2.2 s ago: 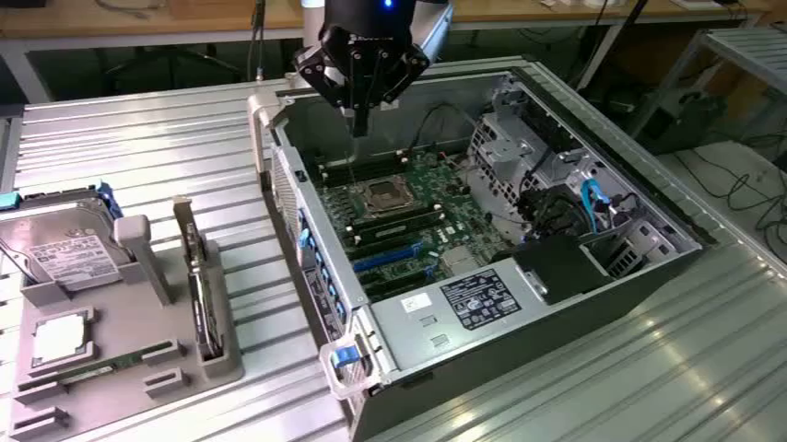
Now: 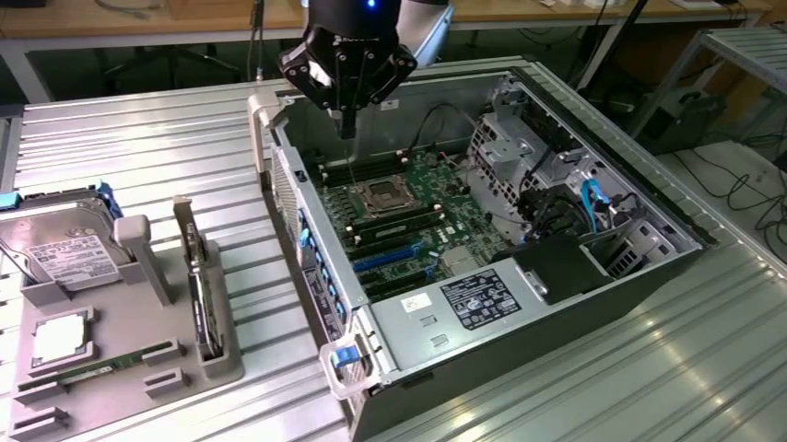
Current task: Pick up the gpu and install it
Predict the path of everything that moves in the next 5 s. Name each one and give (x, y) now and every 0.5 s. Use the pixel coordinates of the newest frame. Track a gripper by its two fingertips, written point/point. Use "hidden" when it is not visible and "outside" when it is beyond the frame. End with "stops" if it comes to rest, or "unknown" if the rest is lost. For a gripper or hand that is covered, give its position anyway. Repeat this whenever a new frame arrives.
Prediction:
gripper: (344, 134)/(343, 134) (336, 135)/(336, 135) (332, 136)/(331, 136) (328, 137)/(327, 137) (324, 137)/(324, 138) (319, 138)/(318, 138) (313, 139)/(312, 139) (309, 140)/(308, 140) (305, 141)/(305, 141) (301, 141)/(301, 142) (297, 142)/(297, 142)

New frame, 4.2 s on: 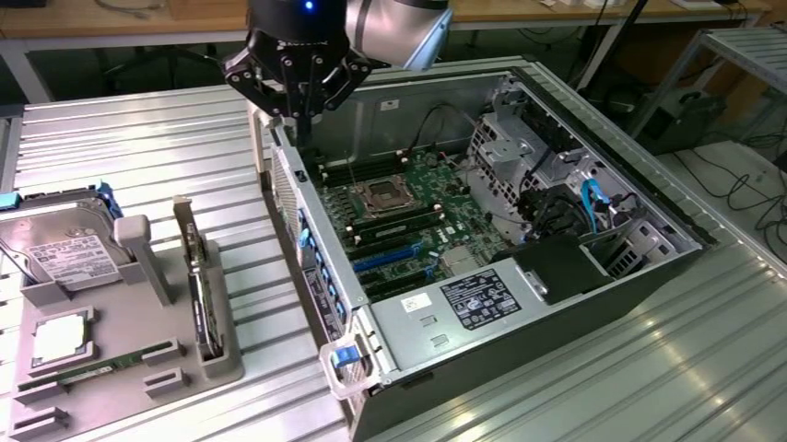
gripper: (304, 141)/(303, 141) (300, 142)/(299, 142) (296, 143)/(295, 143) (292, 143)/(291, 143) (287, 144)/(287, 144) (283, 145)/(282, 145) (279, 146)/(278, 146) (274, 147)/(273, 147) (269, 148)/(268, 148) (264, 149)/(263, 149) (259, 149)/(259, 149)

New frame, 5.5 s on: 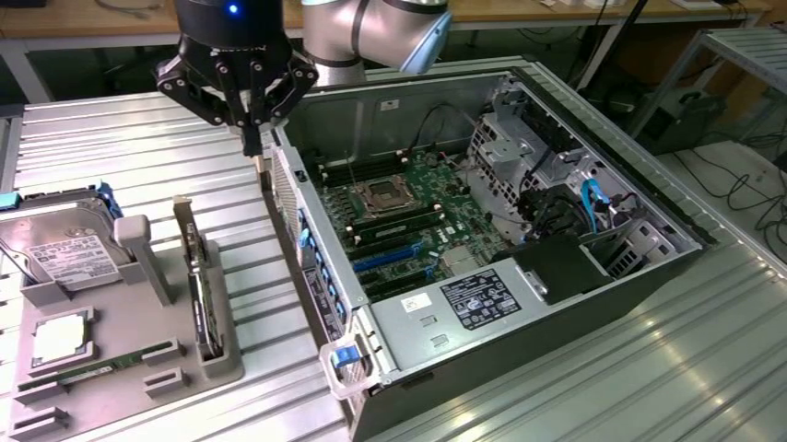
gripper: (254, 150)/(253, 151) (247, 152)/(247, 152) (242, 153)/(242, 153) (238, 154)/(237, 154) (233, 155)/(232, 155) (228, 156)/(227, 156) (223, 157)/(222, 157) (218, 158)/(217, 158) (210, 159)/(210, 159) (205, 160)/(204, 160) (200, 162)/(199, 162)

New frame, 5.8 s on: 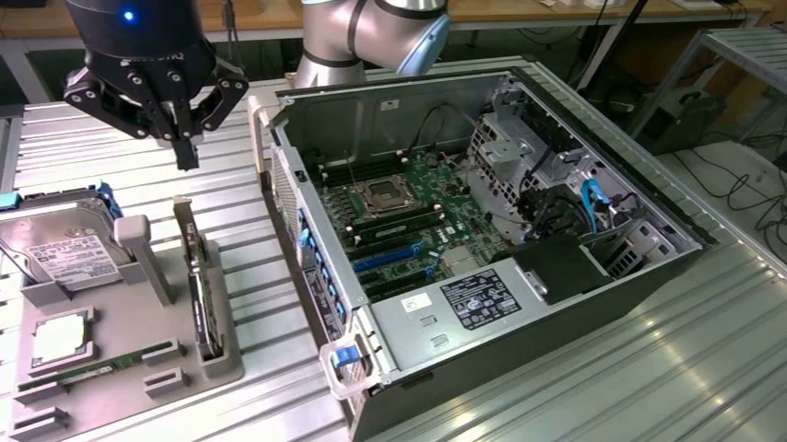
gripper: (188, 165)/(188, 165) (178, 173)/(177, 173) (170, 184)/(169, 184) (156, 191)/(155, 191) (154, 191)/(154, 192) (154, 191)/(154, 192) (156, 191)/(153, 192) (167, 189)/(141, 194) (181, 187)/(125, 196) (187, 199)/(125, 210) (192, 213)/(130, 225)

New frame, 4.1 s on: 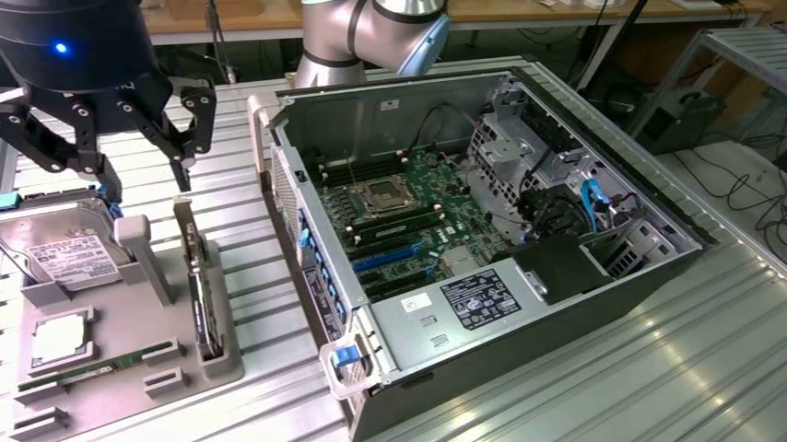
gripper: (182, 188)/(125, 197) (188, 203)/(127, 214) (192, 215)/(131, 227) (193, 219)/(133, 231) (193, 219)/(133, 231) (193, 219)/(133, 231) (194, 223)/(135, 235) (196, 227)/(137, 239) (197, 230)/(139, 242) (198, 234)/(140, 246) (200, 242)/(143, 254)

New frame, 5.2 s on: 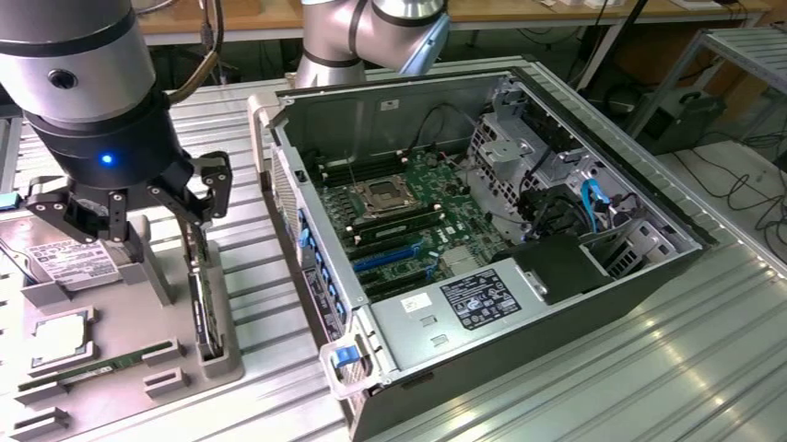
gripper: (201, 245)/(144, 257) (202, 249)/(146, 262) (204, 254)/(148, 267) (205, 260)/(150, 272) (207, 264)/(152, 276) (209, 272)/(156, 285) (211, 278)/(158, 291) (213, 280)/(161, 293) (216, 285)/(165, 298) (217, 288)/(168, 301) (221, 293)/(173, 305)

